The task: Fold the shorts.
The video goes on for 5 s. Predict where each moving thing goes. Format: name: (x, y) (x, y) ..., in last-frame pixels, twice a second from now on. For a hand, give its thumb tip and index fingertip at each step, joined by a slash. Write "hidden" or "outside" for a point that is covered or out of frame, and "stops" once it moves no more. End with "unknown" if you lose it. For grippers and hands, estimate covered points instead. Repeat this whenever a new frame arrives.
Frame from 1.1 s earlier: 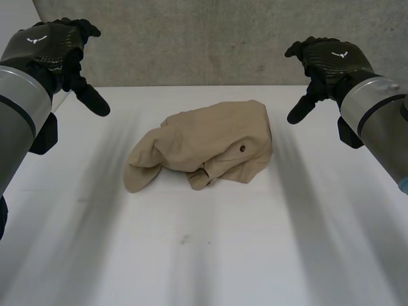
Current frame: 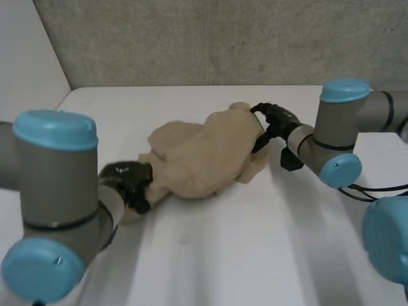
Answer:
khaki shorts: (201, 155) (196, 177) (189, 193) (187, 114) (192, 122) (196, 183) (206, 168) (219, 145) (233, 121) (224, 88) (211, 78)
left black-gloved robot hand: (146, 209)/(150, 184) (141, 158)/(151, 100) (162, 149)/(175, 103) (169, 86)/(179, 69) (151, 129)/(158, 109) (165, 177)/(178, 133) (165, 142)/(182, 91) (150, 116)/(164, 74) (136, 91)/(147, 58) (136, 66)/(144, 46) (134, 96)/(141, 82)
right black-gloved robot hand: (253, 152)/(251, 111) (243, 148)/(230, 124) (225, 161)/(209, 145) (236, 97)/(223, 81) (241, 128)/(228, 110) (267, 176)/(255, 127) (297, 143)/(285, 82) (303, 116)/(288, 68) (310, 88)/(291, 53) (299, 61)/(284, 39) (288, 88)/(275, 73)

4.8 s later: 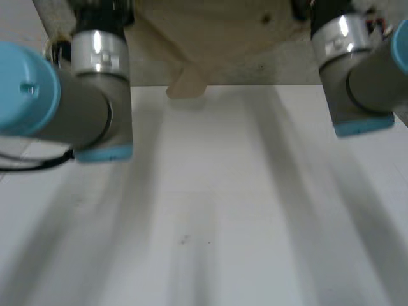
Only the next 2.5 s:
khaki shorts: (210, 19) (212, 166) (209, 179) (209, 187) (212, 190) (214, 193)
left black-gloved robot hand: (127, 13)/(134, 0) (144, 220)/(152, 205) (128, 238)/(144, 196) (118, 242)/(136, 196) (113, 238)/(129, 201) (110, 235)/(124, 205)
right black-gloved robot hand: (298, 13)/(288, 0) (272, 201)/(255, 183) (292, 228)/(269, 189) (303, 238)/(278, 198) (310, 238)/(285, 207) (314, 238)/(289, 213)

